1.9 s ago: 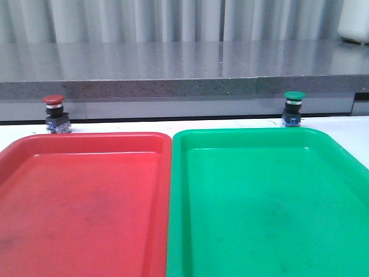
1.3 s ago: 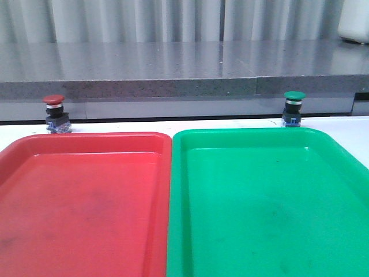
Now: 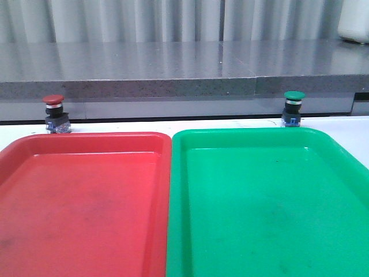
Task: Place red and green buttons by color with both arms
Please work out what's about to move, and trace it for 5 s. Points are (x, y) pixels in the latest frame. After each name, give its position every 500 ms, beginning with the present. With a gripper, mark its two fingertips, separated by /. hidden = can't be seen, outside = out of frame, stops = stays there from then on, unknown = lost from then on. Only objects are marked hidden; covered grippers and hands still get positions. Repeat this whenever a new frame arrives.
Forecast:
red push button: (56, 114) (56, 114) (56, 114) (56, 114) (56, 114) (44, 73) (27, 51) (29, 102) (40, 172) (45, 179) (47, 182)
robot's left gripper: outside outside outside outside/(34, 84) (31, 104)/(57, 103) (28, 78)/(44, 78) outside/(10, 12) outside/(13, 93) (22, 144)/(42, 146) (29, 157)/(51, 158) (3, 113)/(34, 112)

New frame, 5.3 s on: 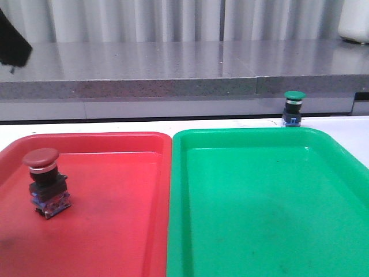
green push button: (293, 110) (293, 110) (293, 110) (293, 110) (293, 110) (293, 110) (293, 110) (293, 110) (293, 110) (299, 90) (302, 92)
robot's right gripper: outside outside outside outside outside (368, 47)/outside (303, 72)/(341, 71) (277, 96)/(311, 95) (280, 105)/(300, 105) (287, 79)/(305, 78) (280, 68)/(301, 66)

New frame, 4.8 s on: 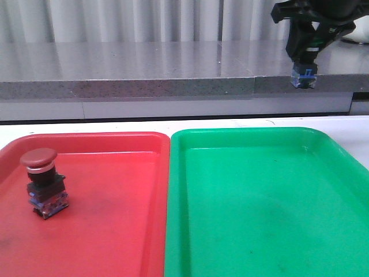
green push button: (306, 63) (296, 139) (282, 163) (281, 166) stops
robot's right gripper: (289, 56)/(309, 55) (274, 121)/(296, 116) (260, 155)/(281, 148) (257, 158)/(281, 150) (256, 141)/(284, 133) (304, 69)/(337, 63) outside outside stops

